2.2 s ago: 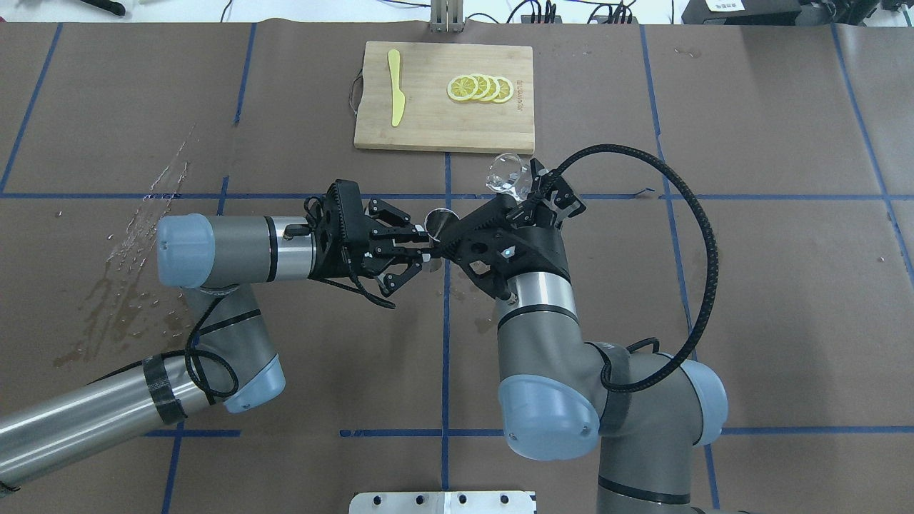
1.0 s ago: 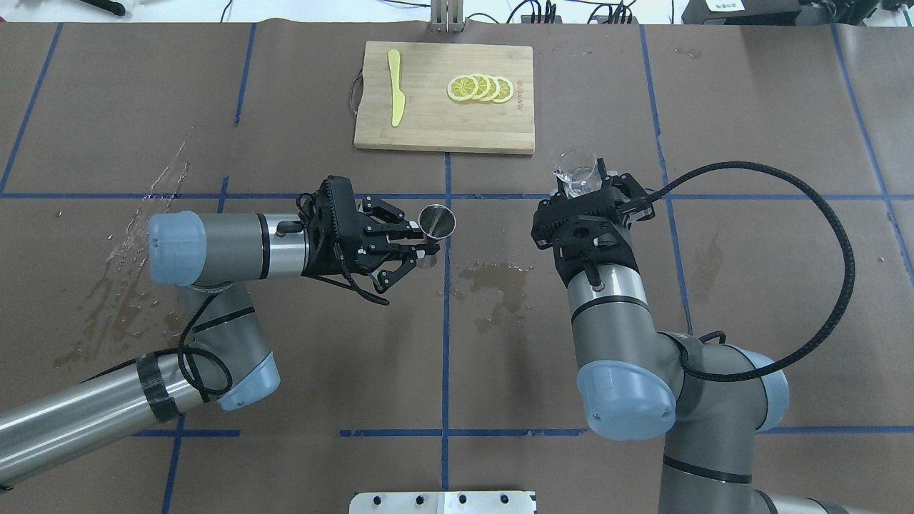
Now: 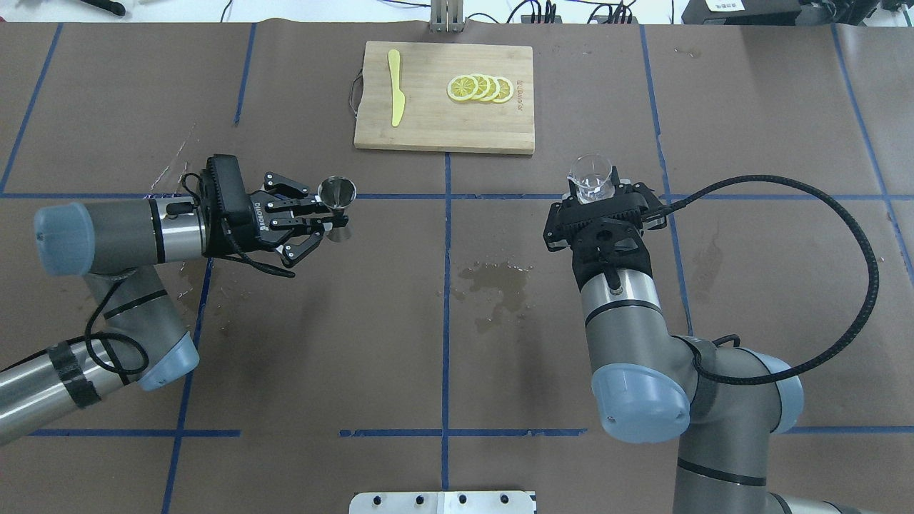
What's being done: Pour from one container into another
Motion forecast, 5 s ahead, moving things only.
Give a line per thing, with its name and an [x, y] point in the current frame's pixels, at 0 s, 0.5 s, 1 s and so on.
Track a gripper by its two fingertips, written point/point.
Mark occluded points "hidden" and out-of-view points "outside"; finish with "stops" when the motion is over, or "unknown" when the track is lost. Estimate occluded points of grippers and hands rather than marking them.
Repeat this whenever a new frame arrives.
steel jigger: [338, 207] [259, 214] [191, 221] [133, 229] [108, 237] [118, 254] [126, 271] [123, 273] [114, 269] [123, 274] [137, 281]
robot's left gripper: [349, 208]/[352, 220] [275, 208]/[279, 220] [196, 232]/[200, 244] [131, 229]/[137, 240] [118, 232]/[124, 243] [128, 254]/[134, 264] [142, 272]/[149, 281] [129, 267]/[138, 273] [120, 265]/[130, 271] [129, 268]/[140, 273] [147, 274]/[157, 279]

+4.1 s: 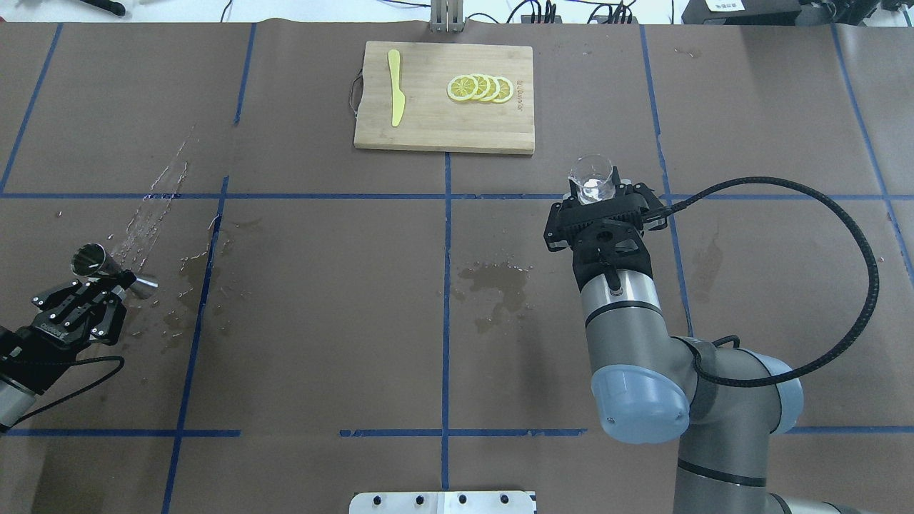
steel jigger: [113, 268] [126, 275] [139, 282] [152, 289] [154, 292] stops
robot's left gripper: [120, 266]/[130, 271] [133, 269]/[143, 274] [148, 276]/[159, 281] [159, 286]/[169, 292] [160, 290]/[170, 295] stops

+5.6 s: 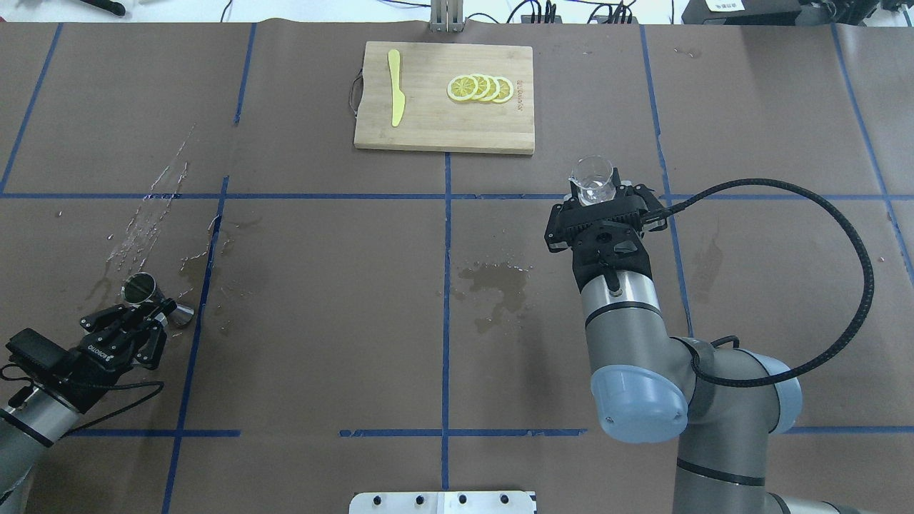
robot's left gripper: [163, 295]/[173, 301] [163, 295]/[173, 301] [163, 297]/[173, 303] [164, 298]/[173, 303] [164, 298]/[173, 303] [165, 299]/[174, 305] [166, 302]/[176, 308] [167, 303]/[176, 309] [164, 304]/[179, 313] [157, 302]/[185, 320] [143, 298]/[185, 324]

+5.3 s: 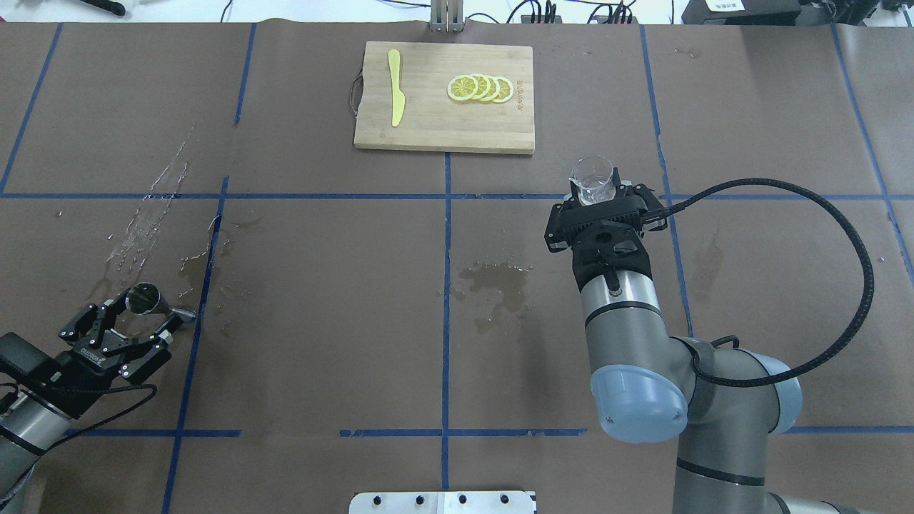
robot's left gripper: [136, 291]/[178, 316] [124, 278]/[168, 301] [125, 263]/[169, 292] [111, 214]/[152, 256] [78, 175]/[117, 220] [2, 120]/[46, 170] outside outside outside outside outside

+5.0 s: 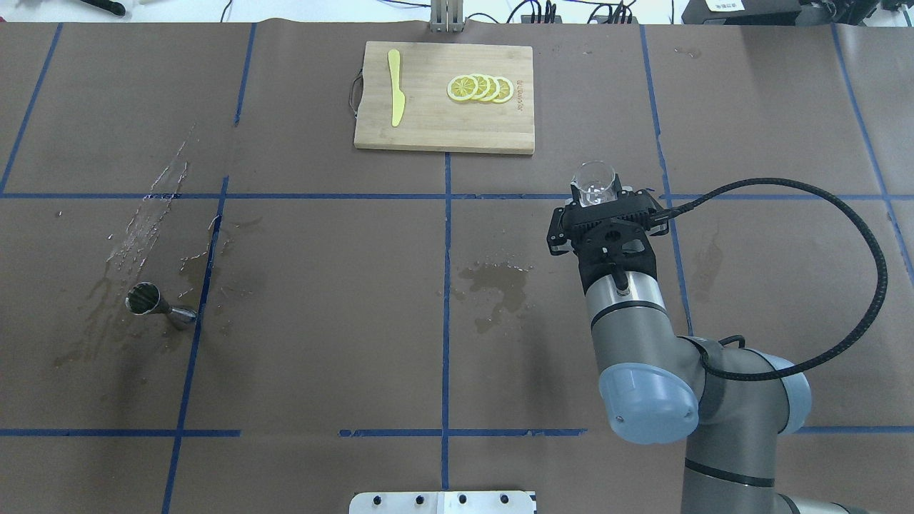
small clear glass cup: [596, 184] [658, 207] [712, 235] [715, 269] [715, 289] stops
robot's right gripper: [579, 186]/[615, 178] [638, 205]/[672, 199] [700, 230]/[731, 226] [701, 268]/[730, 264] [696, 281]/[725, 276] [692, 285]/[720, 281] [674, 293]/[725, 284] [677, 287]/[730, 279] [695, 257]/[754, 251] [693, 224]/[751, 215] [740, 163]/[798, 152]

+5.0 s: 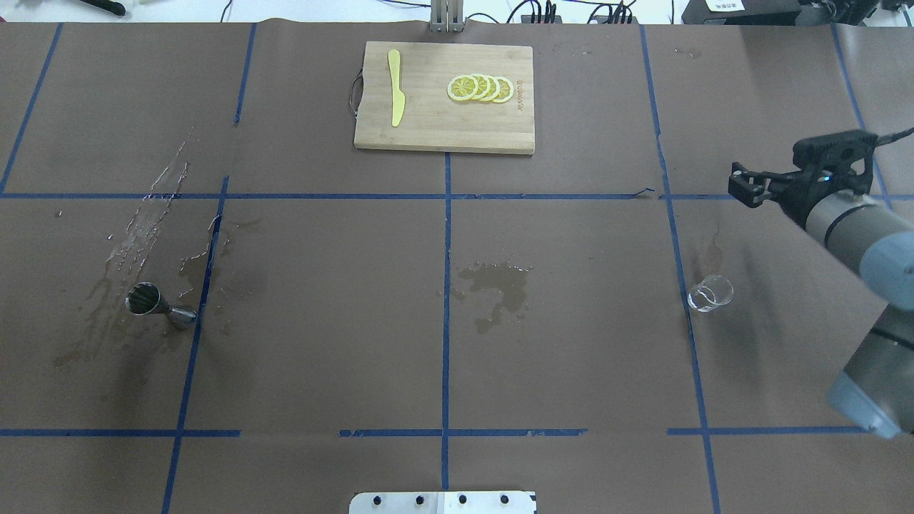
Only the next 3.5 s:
robot's right gripper: [736, 166]/[793, 155] [852, 133]/[912, 120] outside outside outside outside stops

